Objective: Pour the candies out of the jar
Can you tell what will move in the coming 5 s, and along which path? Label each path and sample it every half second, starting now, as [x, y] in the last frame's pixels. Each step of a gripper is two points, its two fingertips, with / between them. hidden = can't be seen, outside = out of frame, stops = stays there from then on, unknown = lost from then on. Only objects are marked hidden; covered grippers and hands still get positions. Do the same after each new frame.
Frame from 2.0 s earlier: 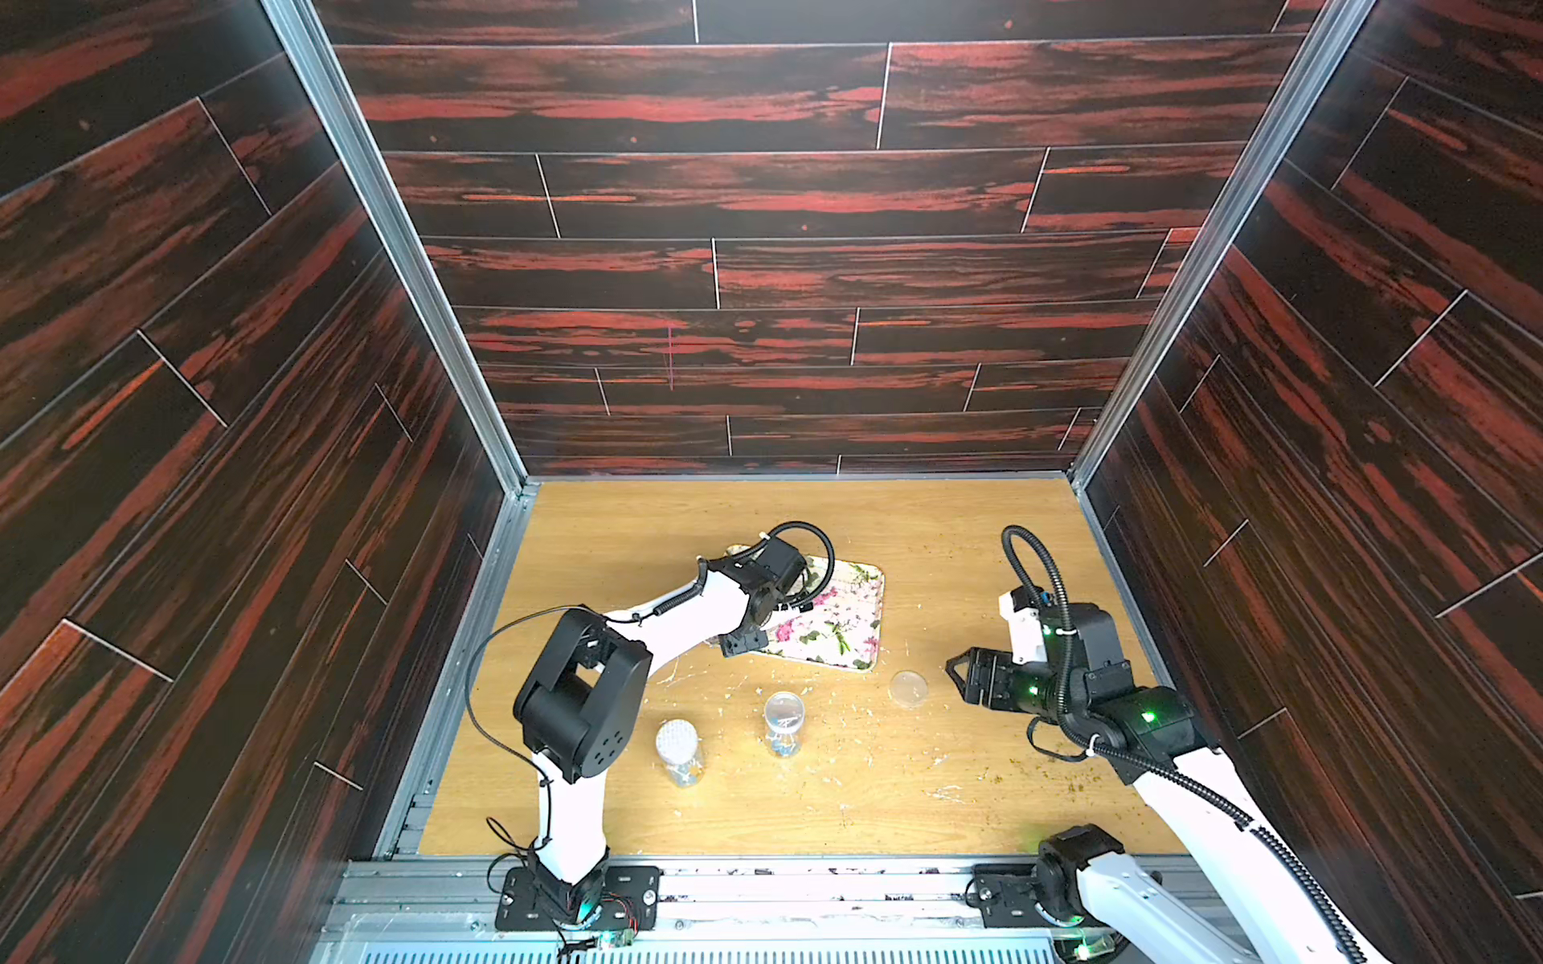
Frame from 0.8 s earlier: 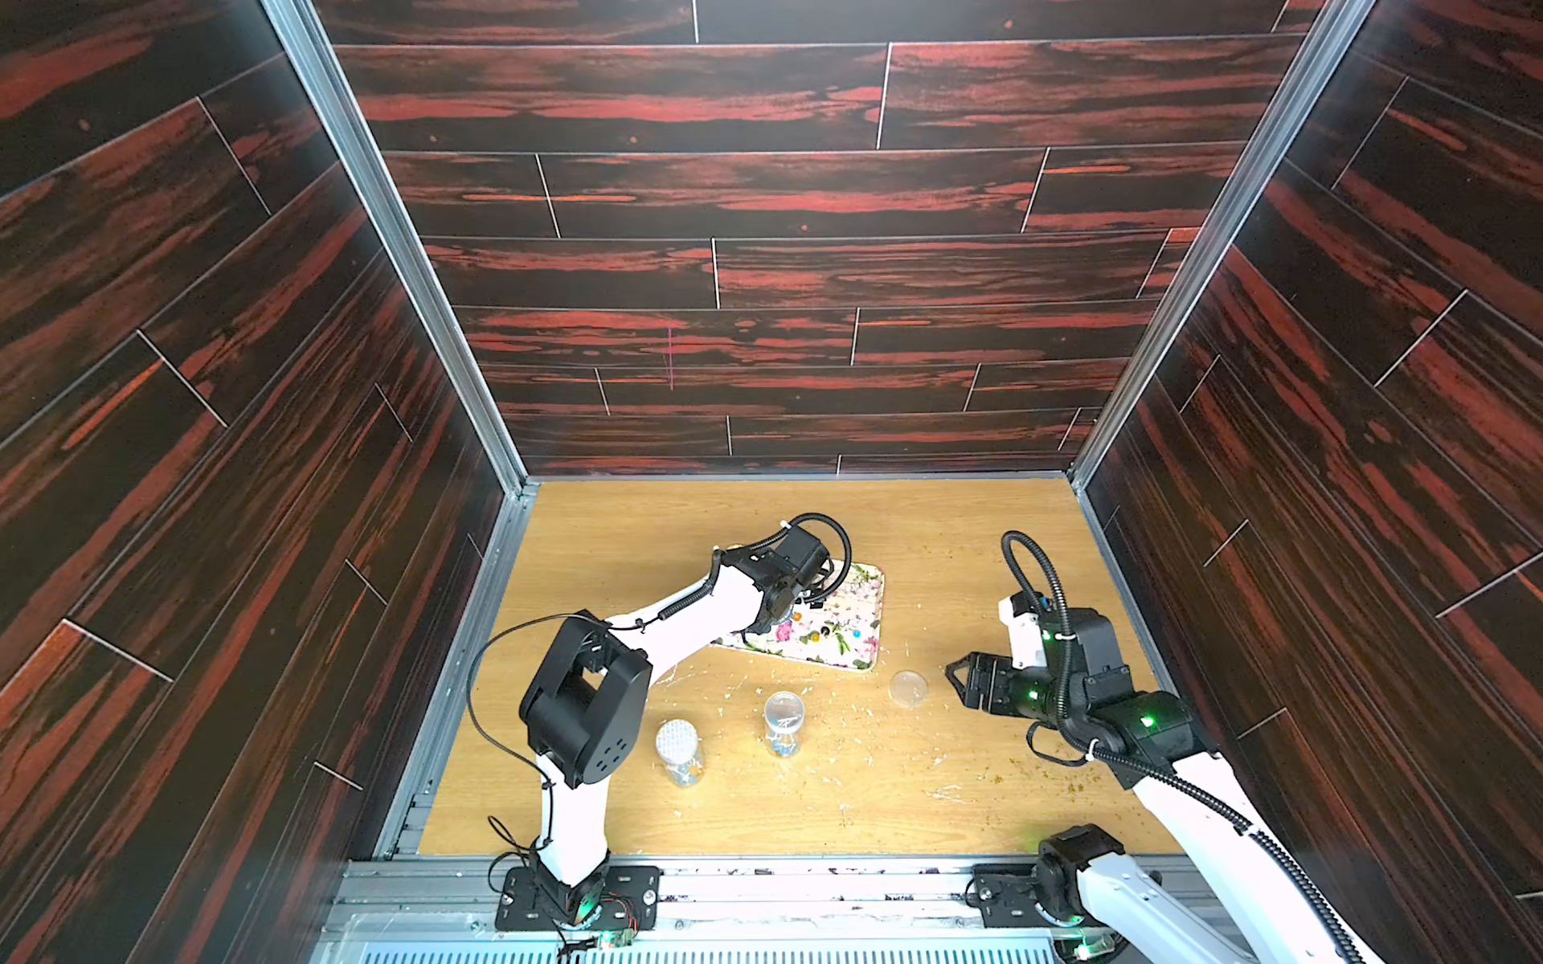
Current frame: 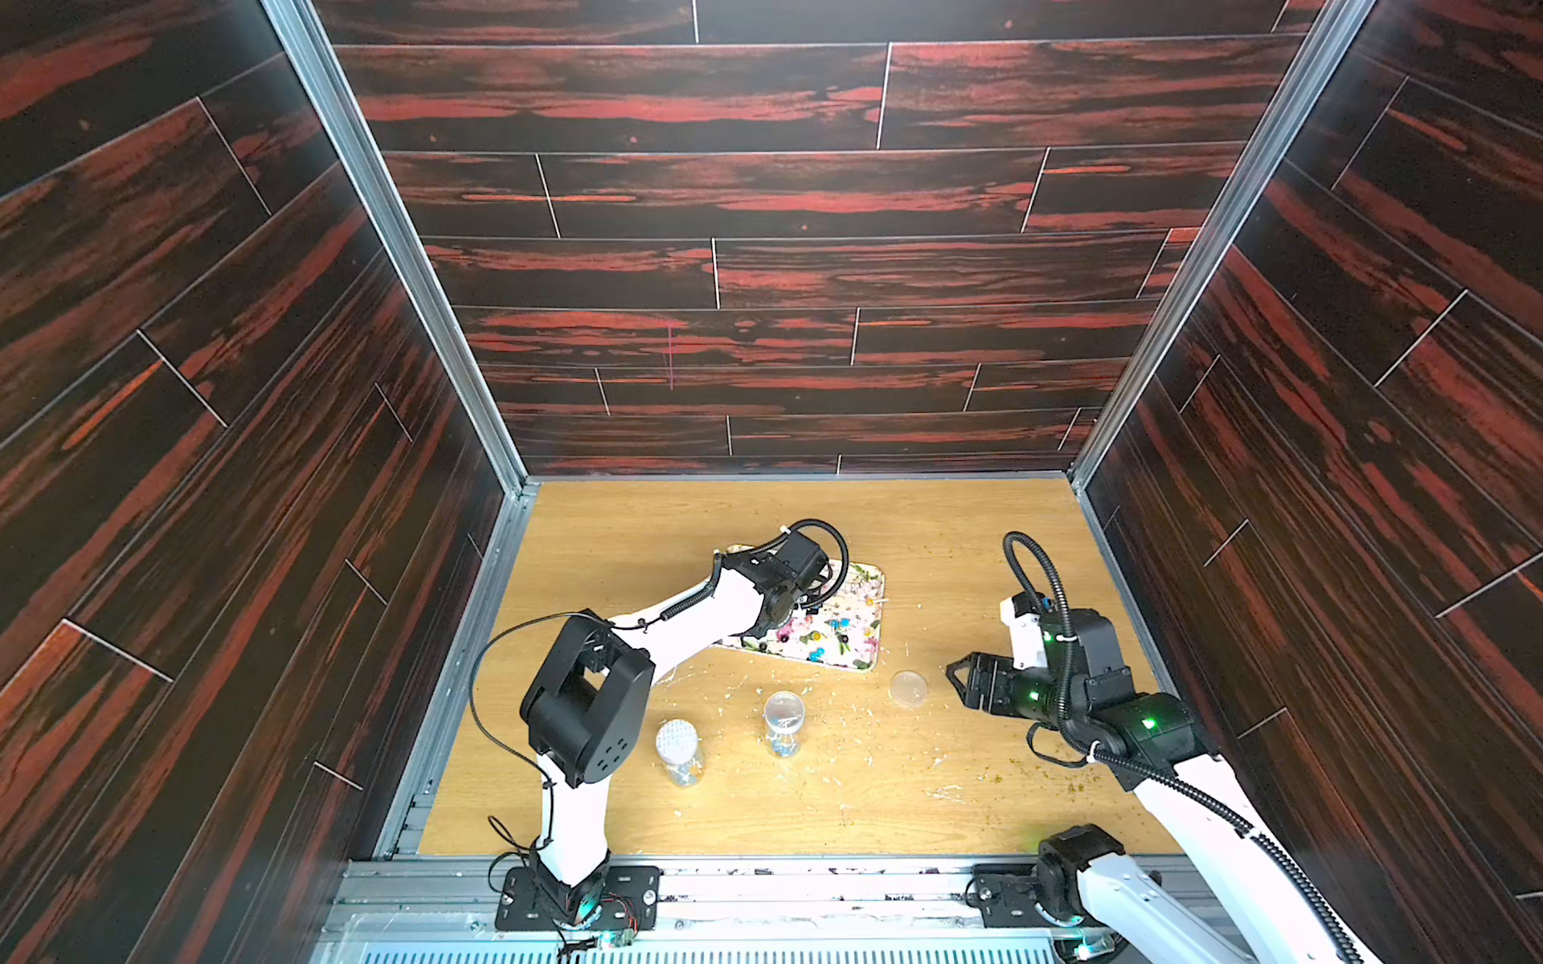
clear plastic jar without lid: hidden hidden [788, 574] [788, 569] hidden hidden [788, 552] [813, 564] [829, 576] stops
robot's left gripper: [732, 582]/[729, 615] [738, 572]/[741, 606] [747, 550]/[762, 584] [753, 556]/[773, 587] [729, 585]/[735, 619] [734, 571]/[740, 606] [752, 553]/[777, 584] [789, 561]/[816, 593] [812, 568]/[836, 605] [819, 575]/[840, 612] [824, 578]/[843, 617]
robot's right gripper: [948, 671]/[993, 678] [948, 671]/[993, 678] [949, 661]/[992, 667] [947, 657]/[990, 664] [947, 656]/[989, 664] [947, 657]/[989, 665] [930, 629]/[965, 636] [889, 542]/[905, 547] [873, 543]/[883, 548] [862, 559]/[869, 562] [858, 570]/[862, 571]

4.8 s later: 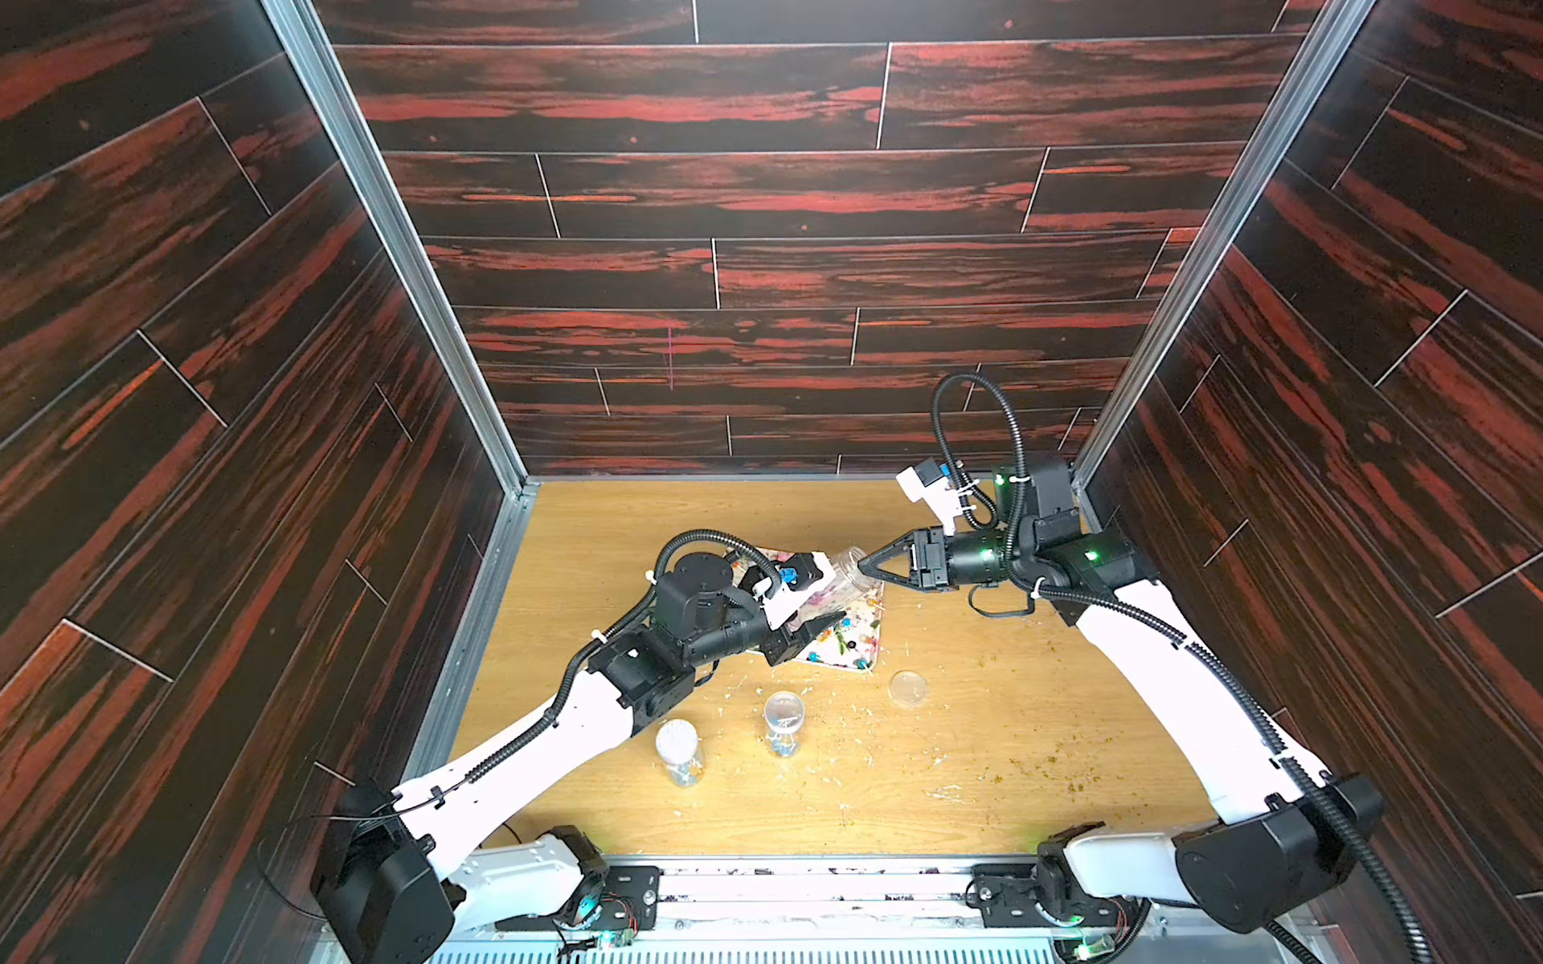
clear plastic jar without lid: [829, 586] [829, 590] [827, 592] [852, 579] [916, 595] [928, 610] stops
robot's left gripper: [823, 576]/[843, 615] [822, 584]/[841, 623] [808, 562]/[844, 629] [745, 557]/[798, 620] [709, 599]/[766, 649] [706, 612]/[763, 658] [707, 616]/[763, 661] [706, 613]/[763, 657] [703, 625]/[755, 679] [699, 597]/[740, 632] [699, 592]/[728, 620]
robot's right gripper: [859, 566]/[865, 568] [859, 575]/[862, 576] [860, 574]/[861, 574] [876, 564]/[878, 565] [945, 577]/[948, 577] [959, 587]/[962, 587] [953, 601]/[966, 601] [948, 571]/[992, 569] [895, 648]/[940, 629] [818, 704]/[854, 667] [781, 715]/[815, 673]

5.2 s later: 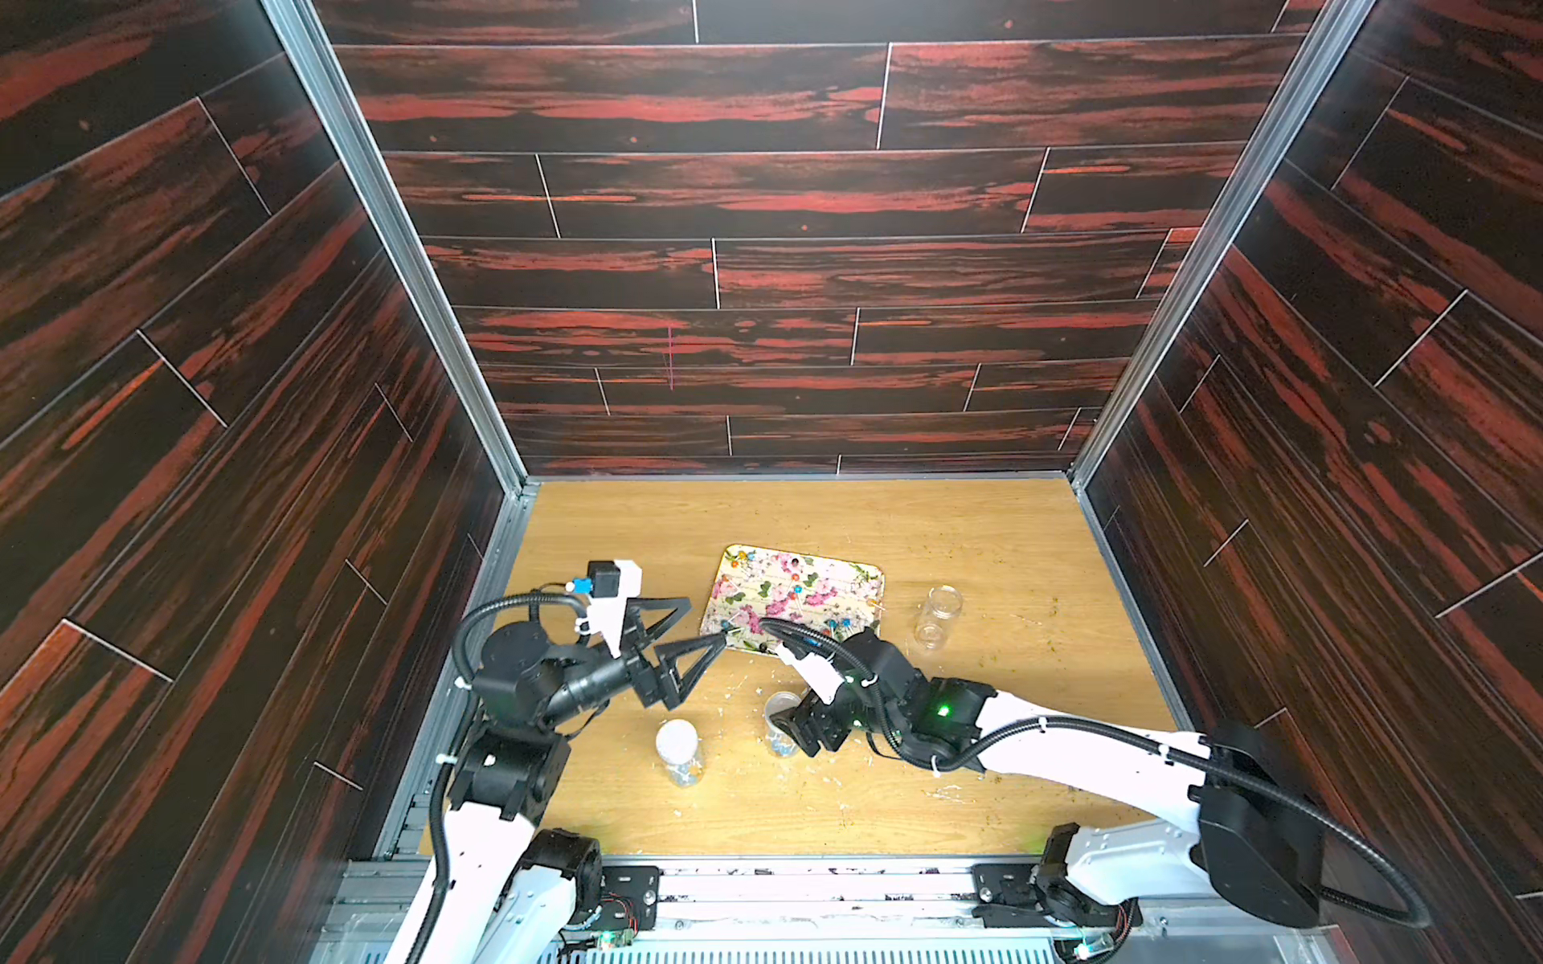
clear candy jar with clear lid: [784, 723] [784, 723] [787, 712] [811, 678] [841, 653] [845, 638] [840, 636] [832, 627] [826, 620] stops
robot's left gripper: [690, 602]/[724, 637] [692, 608]/[726, 639] [690, 608]/[725, 638] [744, 634]/[773, 672] [787, 605]/[810, 654] [852, 633]/[854, 691] [853, 649]/[855, 685] [848, 642]/[853, 680] [835, 630]/[847, 666] stops
robot's right gripper: [772, 720]/[806, 677] [770, 729]/[800, 692] [771, 714]/[795, 688] [807, 651]/[833, 626] [849, 635]/[867, 605] [839, 645]/[850, 615] [837, 643]/[849, 613] [831, 641]/[847, 603] [834, 592]/[868, 578] [815, 576]/[860, 571] [812, 582]/[858, 576]

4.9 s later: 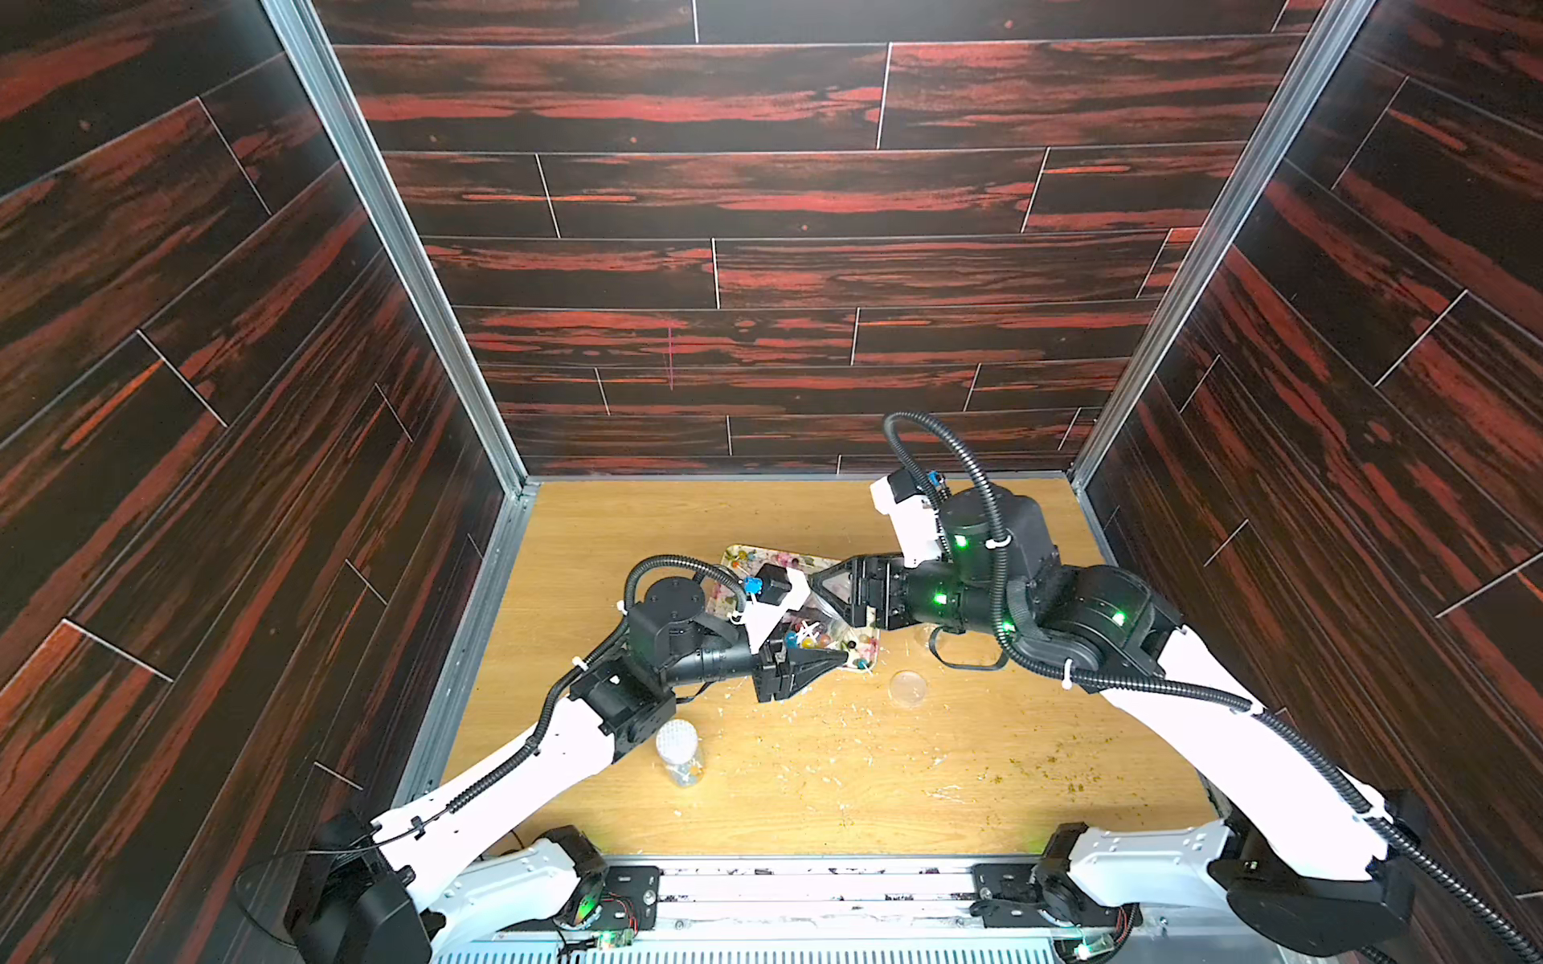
robot's right gripper: [814, 581]/[859, 576] [815, 583]/[846, 577] [814, 598]/[837, 573] [829, 611]/[839, 573] [841, 606]/[852, 546] [828, 566]/[870, 533] [813, 558]/[866, 547] [806, 570]/[855, 562] [802, 580]/[837, 574] [803, 587]/[831, 570] [814, 598]/[829, 568]

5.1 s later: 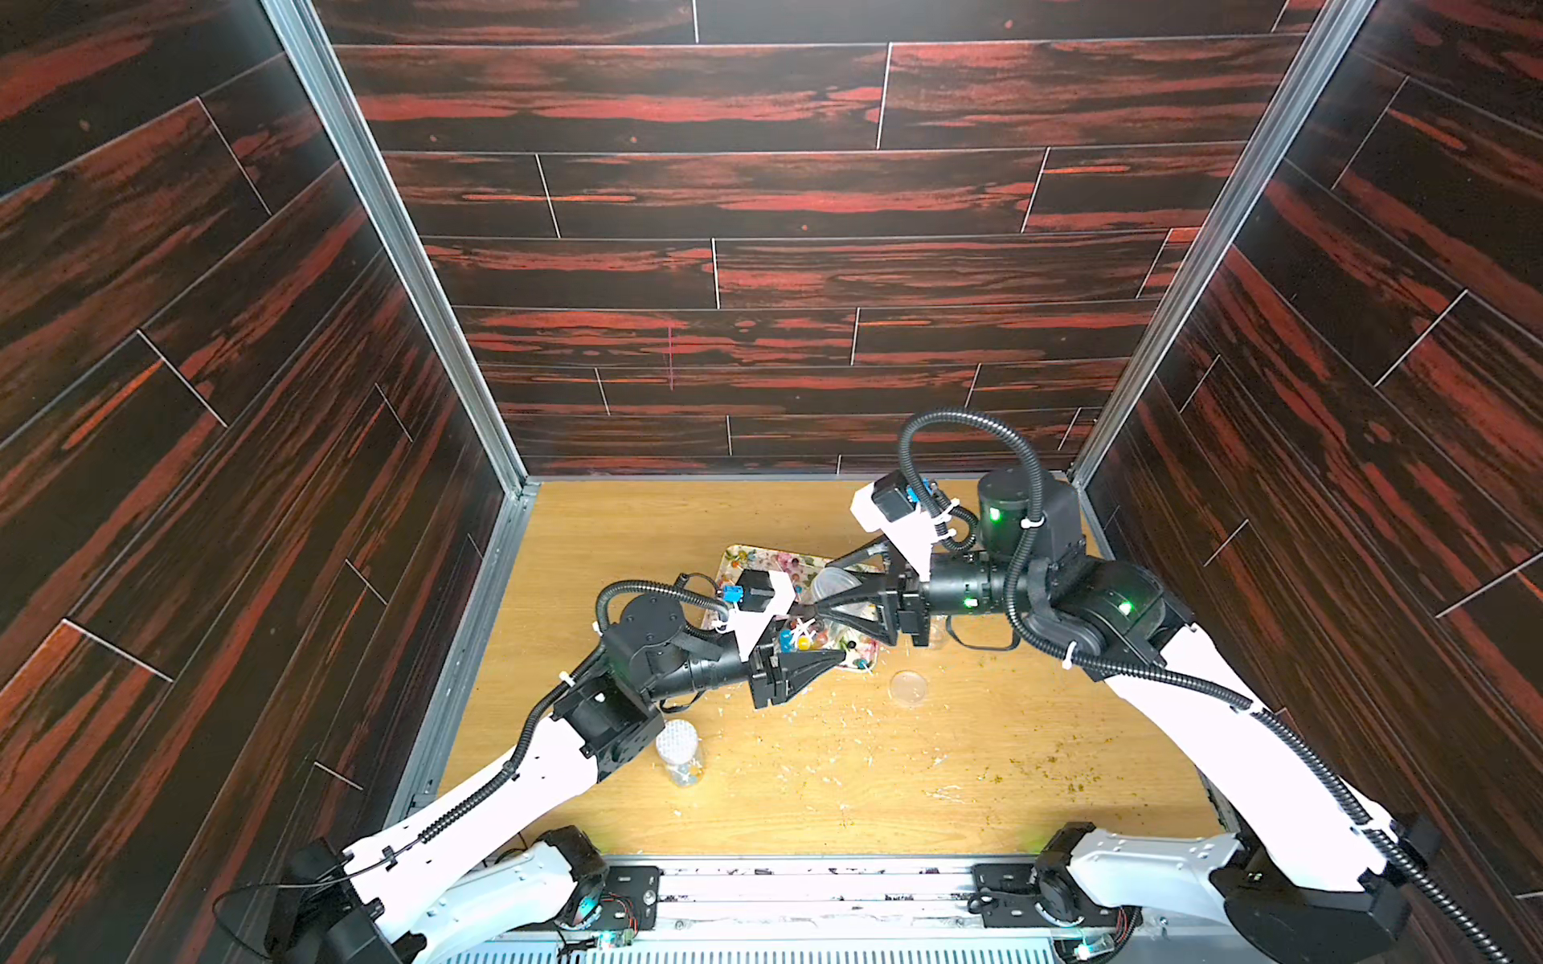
robot's right gripper: [821, 602]/[831, 569] [835, 603]/[842, 546] [841, 605]/[853, 535] [859, 569]/[885, 523] [813, 565]/[861, 551] [799, 570]/[846, 562] [798, 577]/[827, 570] [792, 583]/[816, 563] [806, 596]/[815, 565] [809, 601]/[815, 565] [808, 607]/[821, 549]

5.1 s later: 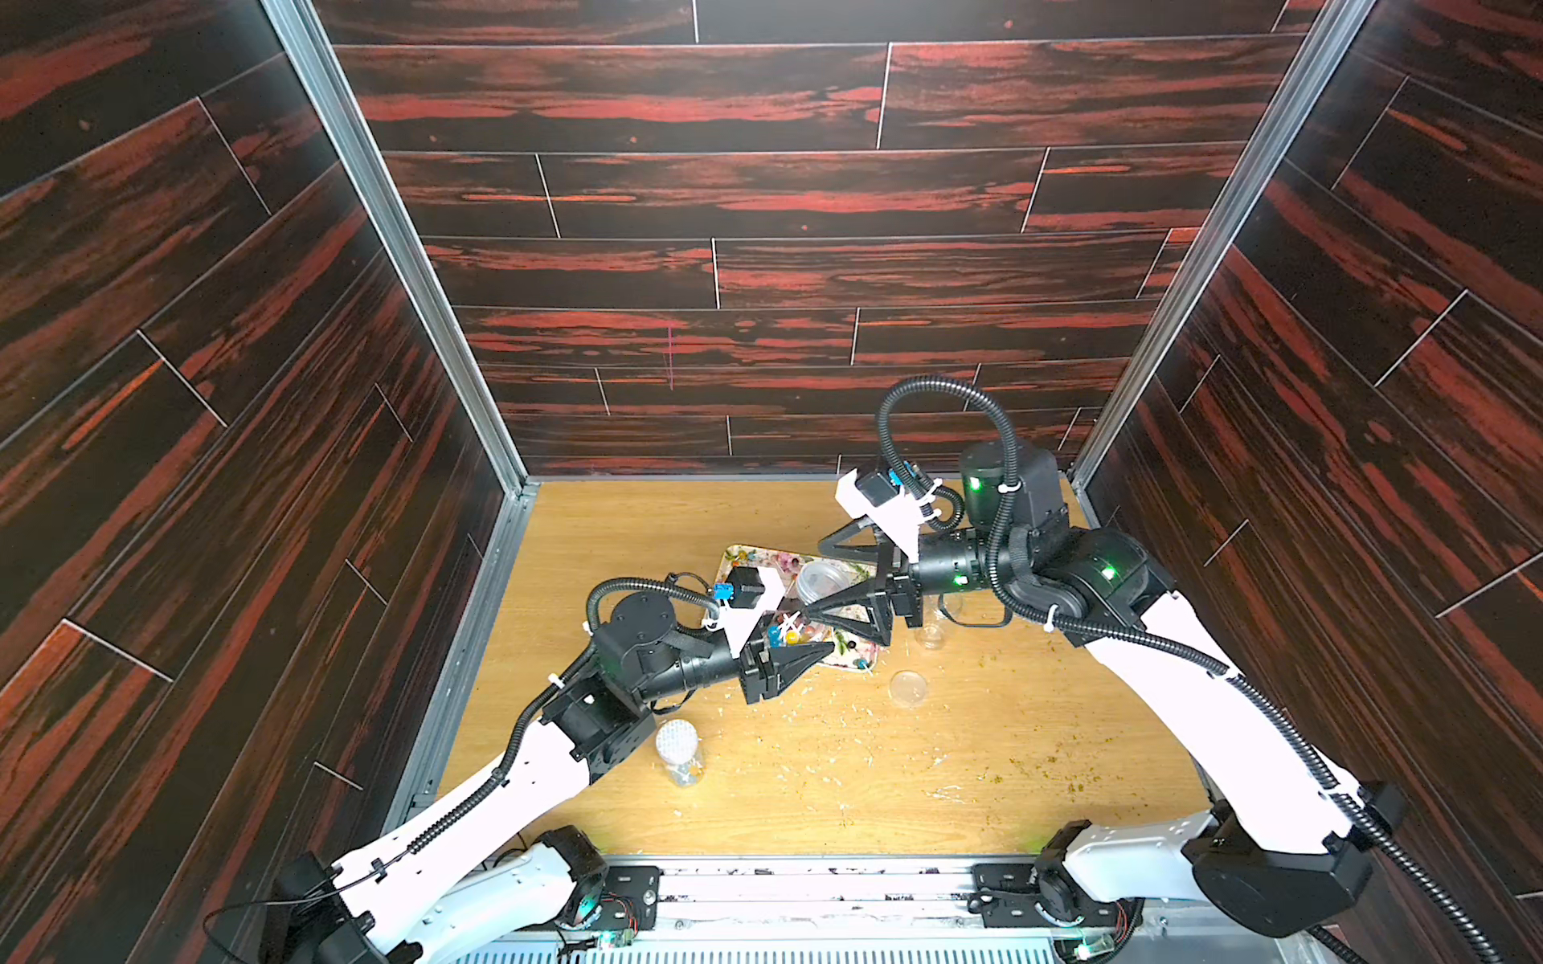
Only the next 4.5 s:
robot's right gripper: [808, 609]/[822, 548] [817, 579]/[846, 531] [816, 556]/[863, 541] [791, 574]/[842, 562] [795, 576]/[833, 567] [794, 584]/[826, 573] [798, 584]/[822, 558] [805, 590]/[819, 558] stops

